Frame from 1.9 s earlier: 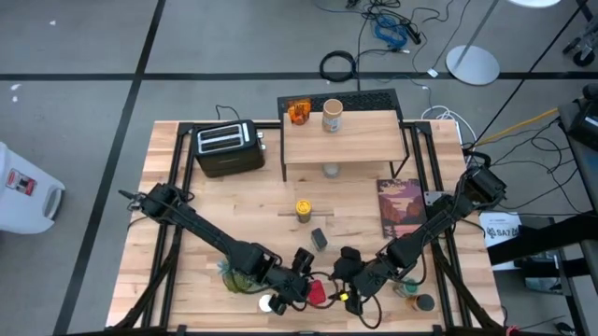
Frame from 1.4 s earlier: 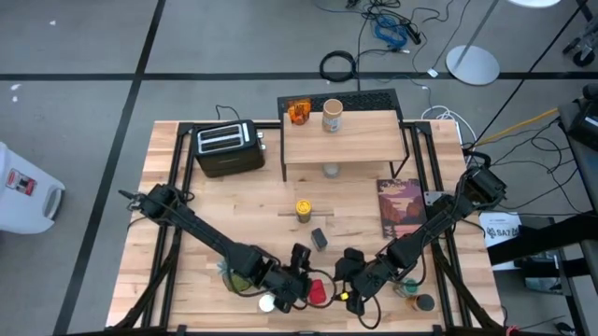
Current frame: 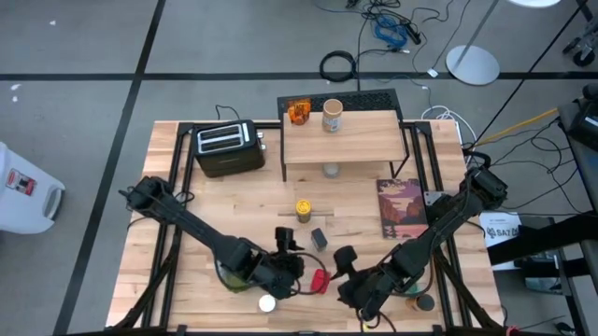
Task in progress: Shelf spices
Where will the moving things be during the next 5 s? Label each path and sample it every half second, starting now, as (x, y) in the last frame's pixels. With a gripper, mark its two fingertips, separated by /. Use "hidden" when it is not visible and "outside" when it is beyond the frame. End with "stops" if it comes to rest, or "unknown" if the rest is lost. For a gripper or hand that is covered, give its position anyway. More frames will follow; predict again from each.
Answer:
robot's left gripper: (305, 248)/(304, 266) (288, 246)/(290, 263) (289, 248)/(291, 266) stops
robot's right gripper: (337, 297)/(329, 280) (328, 288)/(318, 274) (329, 296)/(316, 284) (325, 292)/(312, 282) (323, 292)/(309, 281) (323, 287)/(311, 276) (320, 280)/(310, 269) (324, 289)/(313, 275) (330, 290)/(316, 273) (335, 288)/(318, 273) (335, 288)/(320, 276)

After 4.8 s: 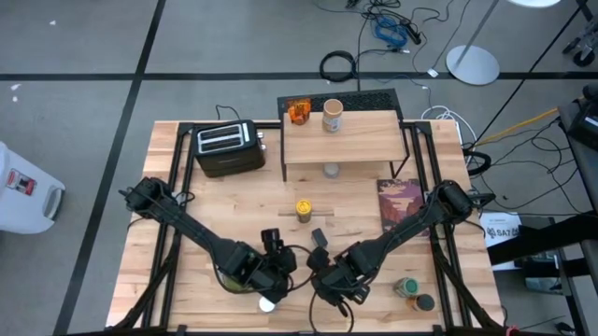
red-lidded spice container: hidden hidden hidden hidden (327, 262) (327, 243) (326, 213) (325, 183) (316, 156) (308, 145) (312, 143)
robot's left gripper: (291, 250)/(294, 267) (292, 250)/(294, 267) (292, 250)/(294, 267) (293, 246)/(296, 263) (297, 234)/(301, 251) (309, 225)/(313, 244) (313, 212)/(317, 231) (305, 208)/(310, 226) (289, 214)/(295, 230) (276, 194)/(286, 209) (295, 148)/(304, 166)
robot's right gripper: (337, 288)/(321, 275) (335, 283)/(321, 271) (334, 281)/(324, 274) (329, 279)/(320, 269) (335, 265)/(328, 253) (336, 246)/(330, 233) (335, 222)/(330, 209) (335, 185)/(332, 172) (324, 153)/(322, 139) (316, 145)/(313, 132) (322, 146)/(319, 133)

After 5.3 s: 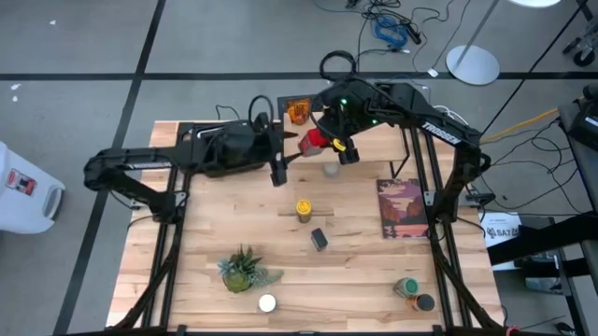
red-lidded spice container: (312, 143) (308, 138) (306, 137) (305, 136) (305, 136) (305, 136) (302, 134) (298, 133) (296, 133) (295, 133) (292, 127)
robot's left gripper: (299, 135)/(304, 153) (302, 131)/(306, 148) (303, 127)/(308, 143) (305, 124)/(310, 140) (308, 125)/(312, 138) (306, 124)/(310, 136) (302, 126)/(306, 137) (295, 125)/(299, 135) (290, 126)/(294, 136) (286, 127)/(291, 138) (279, 124)/(285, 137)
robot's right gripper: (321, 143)/(318, 130) (313, 140)/(310, 127) (311, 141)/(308, 129) (312, 140)/(309, 128) (315, 140)/(313, 127) (316, 137)/(314, 124) (315, 137)/(313, 125) (309, 134)/(307, 122) (306, 136)/(305, 124) stops

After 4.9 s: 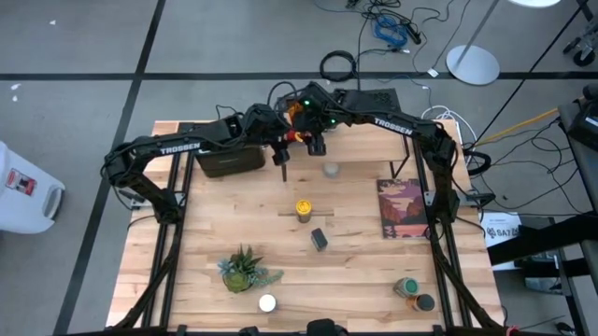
robot's left gripper: (285, 127)/(290, 138) (282, 125)/(288, 140) (284, 127)/(290, 142) (280, 126)/(287, 141) (277, 131)/(284, 146) (278, 139)/(285, 157) (282, 167)/(285, 186) (287, 190)/(288, 210) (297, 206)/(294, 225) (299, 199)/(296, 218) (301, 186)/(300, 204)
robot's right gripper: (305, 138)/(304, 126) (308, 141)/(307, 125) (308, 140)/(307, 124) (308, 143)/(307, 127) (307, 146)/(306, 129) (317, 154)/(315, 136) (352, 167)/(350, 148) (376, 193)/(374, 173) (386, 218)/(384, 198) (387, 237)/(387, 215) (375, 251)/(377, 229)

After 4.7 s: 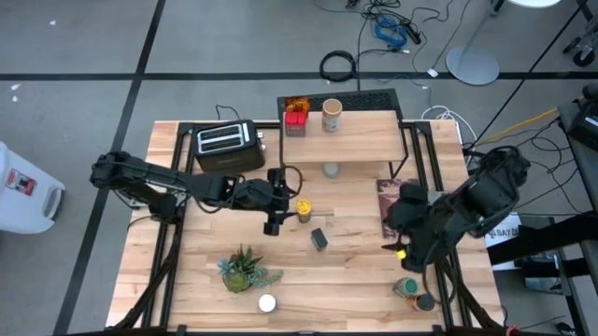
robot's left gripper: (299, 193)/(298, 212) (302, 187)/(301, 205) (304, 187)/(303, 204) (301, 196)/(298, 212) (306, 201)/(302, 217) (308, 199)/(306, 216) (310, 199)/(307, 219) (310, 196)/(307, 218) (312, 197)/(309, 218) (312, 200)/(308, 219) (311, 203)/(308, 219)
robot's right gripper: (383, 245)/(384, 223) (368, 252)/(371, 230) (357, 259)/(361, 237) (352, 262)/(357, 241) (350, 262)/(355, 240) stops

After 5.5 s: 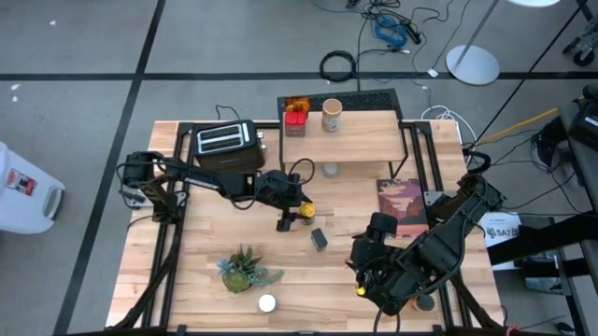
yellow-lidded spice jar: (307, 213) (312, 207) (316, 202) (320, 185) (322, 163) (320, 135) (313, 137) (306, 140) (303, 140) stops
robot's left gripper: (311, 203)/(309, 217) (315, 200)/(313, 214) (320, 194)/(317, 208) (326, 180)/(324, 196) (329, 147)/(328, 163) (322, 123)/(323, 139) (319, 131)/(319, 146) (312, 131)/(311, 145) (307, 129)/(308, 144) stops
robot's right gripper: (348, 259)/(353, 238) (348, 259)/(353, 238) (348, 259)/(353, 238) (351, 261)/(356, 240) (360, 266)/(367, 245) (364, 266)/(371, 247) (361, 267)/(369, 248) stops

